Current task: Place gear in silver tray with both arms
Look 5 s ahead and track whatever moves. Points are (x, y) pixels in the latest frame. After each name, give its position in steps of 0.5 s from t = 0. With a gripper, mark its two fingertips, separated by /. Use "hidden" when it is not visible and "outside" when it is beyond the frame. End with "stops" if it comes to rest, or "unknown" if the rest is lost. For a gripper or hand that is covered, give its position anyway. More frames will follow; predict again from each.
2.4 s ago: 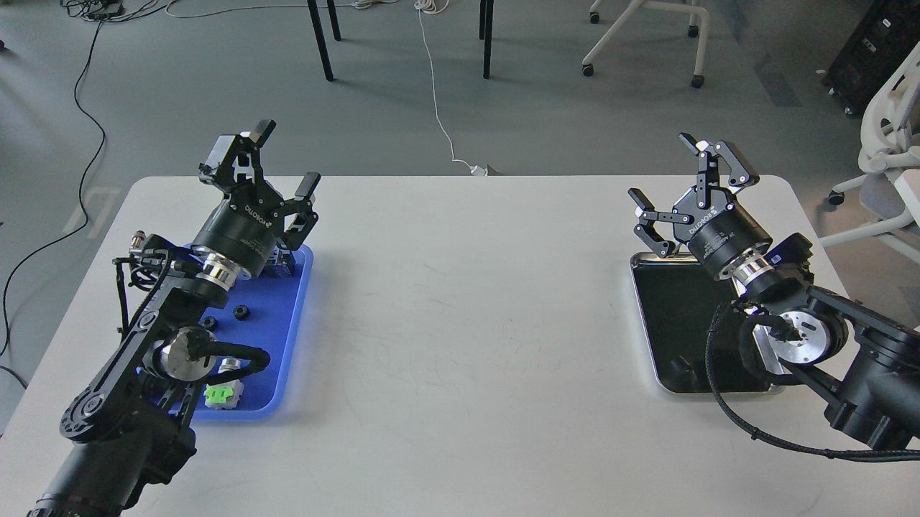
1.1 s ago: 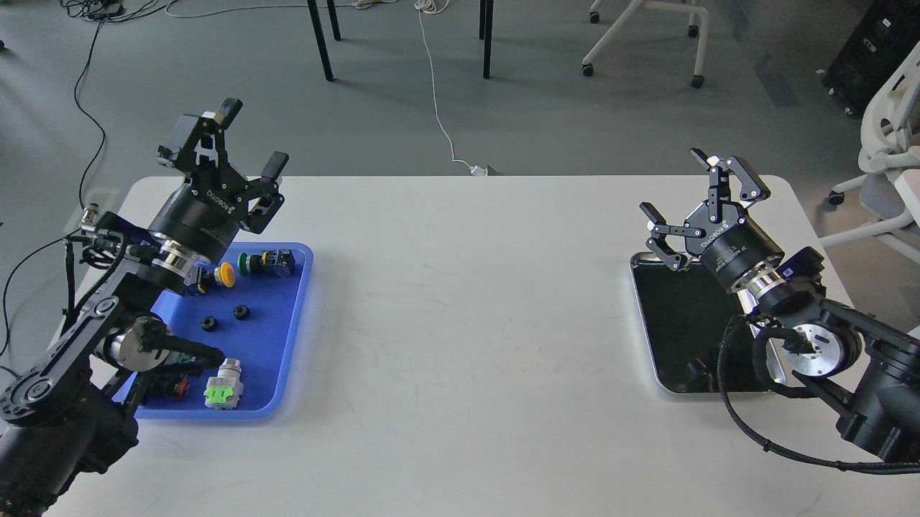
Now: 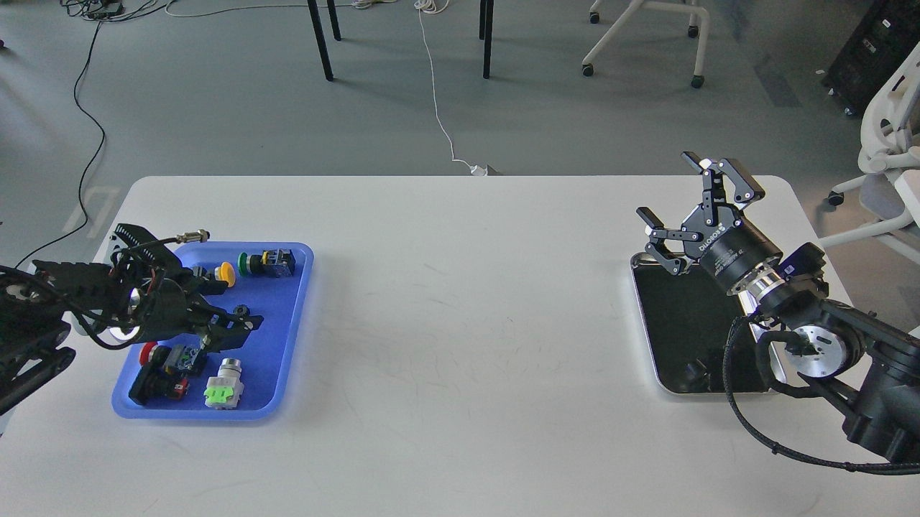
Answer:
small black gear: (241, 312) (241, 312) (241, 312) (241, 312) (341, 316) (448, 321) (527, 339) (519, 347) (511, 349) stops
robot's left gripper: (257, 308)/(226, 279) (245, 311)/(222, 292) (244, 309)/(226, 295) (239, 306)/(232, 301) (278, 269)/(272, 262) (427, 279)/(422, 270) (542, 334)/(537, 325) (514, 336)/(508, 325) (517, 342)/(509, 326) (540, 328)/(512, 283) (542, 142)/(519, 174)
robot's right gripper: (686, 153)/(644, 204) (686, 155)/(644, 206) (686, 155)/(644, 206) (686, 155)/(644, 206) (688, 154)/(645, 205) (715, 149)/(671, 200) (725, 146)/(681, 197) (738, 144)/(693, 195) (738, 147)/(694, 198) (740, 146)/(696, 198) (717, 146)/(679, 200)

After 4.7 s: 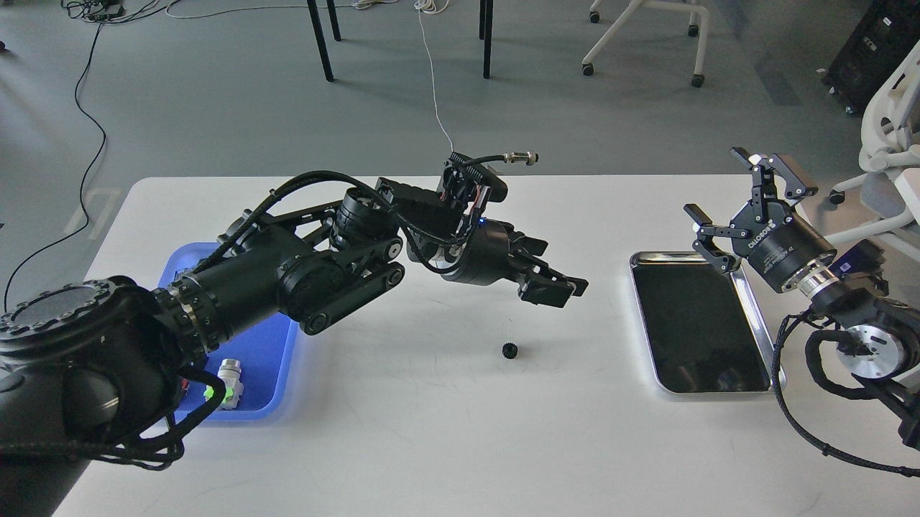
small black gear: (510, 350) (510, 350) (510, 350) (510, 350) (510, 350) (510, 350) (510, 350) (512, 348) (559, 285) (704, 264) (709, 291)
robot's left gripper: (590, 266)/(551, 234) (396, 112)/(405, 160) (258, 123)/(298, 170) (256, 120)/(300, 167) (259, 118)/(303, 165) (259, 118)/(303, 165) (259, 121)/(303, 167) (260, 121)/(305, 168) (261, 119)/(306, 166) (265, 117)/(311, 165) (268, 116)/(314, 164)
robot's right gripper: (735, 148)/(692, 200) (674, 161)/(656, 214) (550, 245)/(586, 249) (514, 361)/(539, 319) (511, 366)/(523, 324) (507, 368)/(515, 338) (506, 366)/(513, 339) (510, 359)/(513, 351) (549, 299)/(552, 290) (707, 271)/(712, 263) (708, 303)/(716, 292)

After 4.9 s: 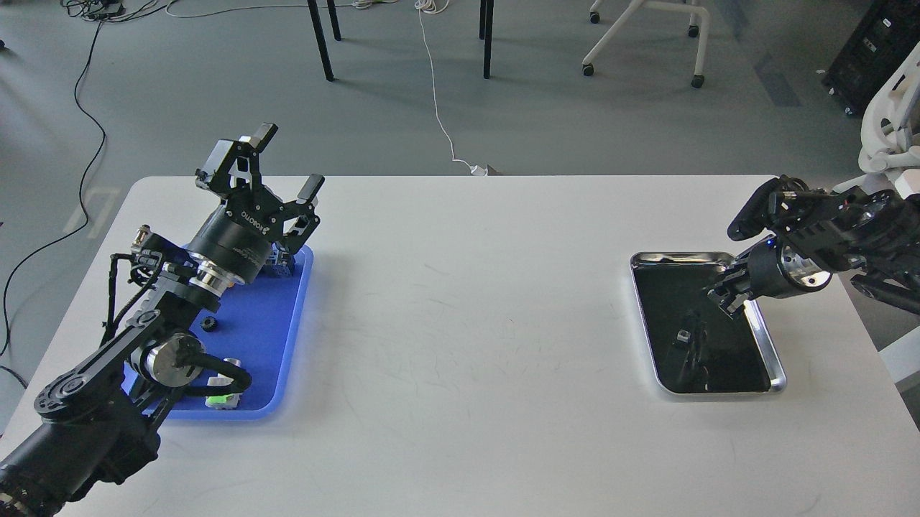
small black gear: (710, 287) (703, 304) hidden hidden hidden hidden hidden hidden hidden hidden (701, 309)
small black gear: (210, 323) (210, 323) (210, 323) (210, 323) (210, 323) (210, 323) (210, 323) (210, 323) (212, 316) (322, 275) (493, 299)
robot's left gripper: (268, 116)/(313, 164) (266, 116)/(312, 163) (259, 117)/(304, 165) (233, 130)/(263, 179) (243, 287)/(200, 266) (225, 320)/(186, 290) (223, 318)/(194, 295) (215, 319)/(204, 310) (214, 315)/(208, 309) (331, 264)/(325, 255) (495, 293)/(490, 284)
robot's right gripper: (711, 294)/(719, 284) (696, 321)/(721, 290) (641, 231)/(682, 214) (638, 181)/(627, 229) (649, 204)/(627, 253) (645, 202)/(624, 251) (648, 199)/(627, 248) (649, 199)/(628, 247) (649, 199)/(627, 248) (658, 193)/(635, 242) (709, 177)/(676, 226)

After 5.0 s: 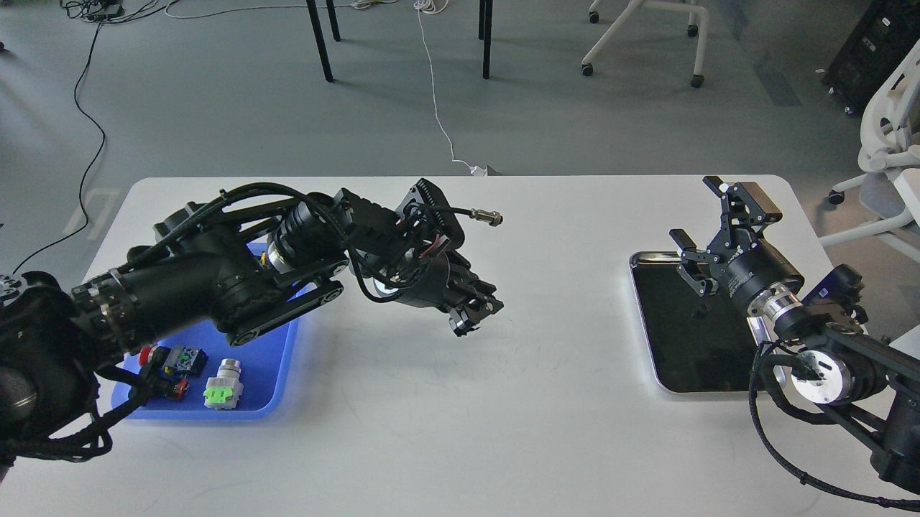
small black gear: (492, 297) (532, 339) (516, 365) (516, 369) (516, 369) (516, 369) (516, 369) (516, 369) (516, 369) (516, 369) (519, 361)
robot's left gripper: (491, 292)/(487, 282) (537, 336)/(532, 325) (524, 366)/(516, 345) (551, 354)/(528, 306) (498, 193)/(472, 212) (282, 125)/(311, 173) (231, 113)/(275, 161) (240, 114)/(284, 161) (253, 116)/(298, 164) stops
robot's right gripper: (708, 177)/(676, 226) (710, 179)/(678, 228) (711, 180)/(678, 229) (708, 182)/(676, 230) (701, 177)/(672, 226) (586, 217)/(603, 250) (514, 324)/(546, 294) (519, 378)/(533, 328) (508, 397)/(515, 356) (509, 388)/(514, 361) (515, 381)/(517, 372)

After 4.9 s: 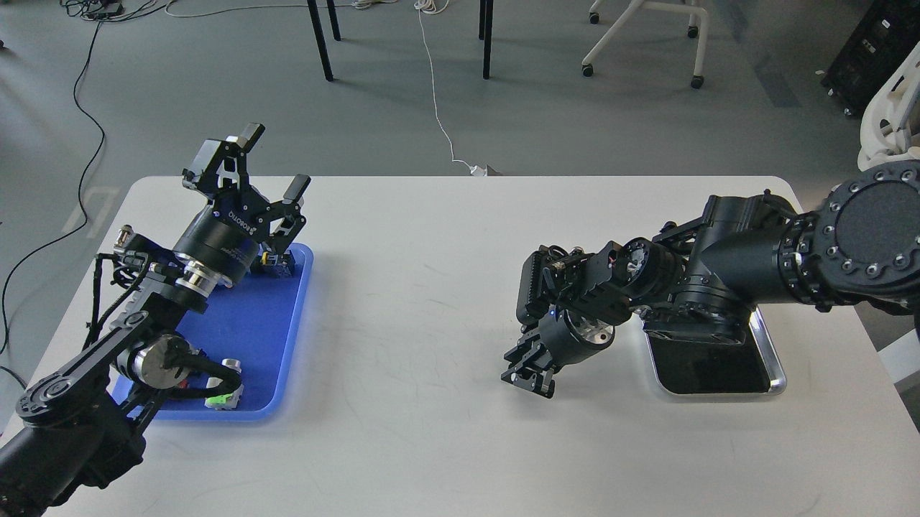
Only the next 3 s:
small black gear: (516, 369) (536, 322) (609, 288) (656, 320) (693, 350) stops
robot's left gripper: (254, 116)/(299, 164) (254, 116)/(300, 163) (254, 116)/(299, 164) (258, 116)/(303, 164) (260, 116)/(305, 164) (260, 116)/(305, 164) (272, 138)/(313, 184)
robot's right gripper: (515, 382)/(517, 370) (511, 370)/(512, 363) (610, 289)/(613, 282) (686, 328)/(690, 321) (686, 363)/(703, 331) (620, 250)/(658, 233) (654, 109)/(637, 166)

